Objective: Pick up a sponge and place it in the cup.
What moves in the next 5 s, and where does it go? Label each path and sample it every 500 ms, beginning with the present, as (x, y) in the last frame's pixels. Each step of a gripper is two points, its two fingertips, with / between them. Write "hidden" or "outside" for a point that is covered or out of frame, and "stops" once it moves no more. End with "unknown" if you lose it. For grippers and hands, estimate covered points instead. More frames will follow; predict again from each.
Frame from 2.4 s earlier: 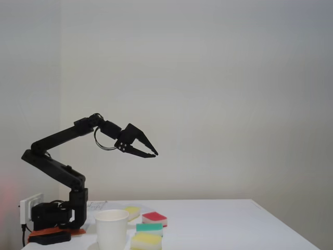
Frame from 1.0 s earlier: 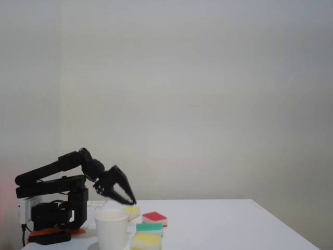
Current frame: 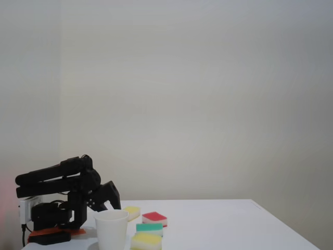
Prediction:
yellow and white sponge: (130, 214) (130, 214) (130, 214) (130, 214) (130, 214) (130, 214) (130, 214) (130, 214) (130, 214) (132, 213) (135, 203)
black robot gripper: (118, 219)/(120, 218) (124, 202)/(127, 201) (128, 186)/(131, 185) (130, 180)/(132, 180) (132, 193)/(134, 194) (132, 199)/(135, 201) (119, 204)/(135, 205) (118, 206)/(135, 208) (118, 209)/(136, 212) (124, 210)/(135, 212) (130, 202)/(137, 202)

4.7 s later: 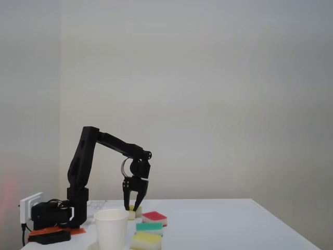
yellow and white sponge: (133, 212) (137, 196) (142, 181) (139, 175) (131, 176) (123, 183) (115, 199) (106, 215) (106, 220) (108, 222) (109, 223)
black robot gripper: (128, 211)/(134, 211) (131, 196)/(138, 195) (135, 180)/(142, 178) (131, 175)/(138, 174) (121, 177)/(130, 176) (111, 183)/(122, 182) (100, 194)/(116, 191) (90, 205)/(109, 201) (109, 192)/(123, 189) (136, 173)/(142, 171) (145, 168)/(148, 167)

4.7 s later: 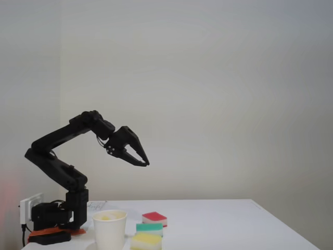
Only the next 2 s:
black robot gripper: (146, 166)/(149, 164) (144, 170)/(146, 169) (142, 181)/(145, 180) (142, 202)/(145, 201) (124, 215)/(127, 214)

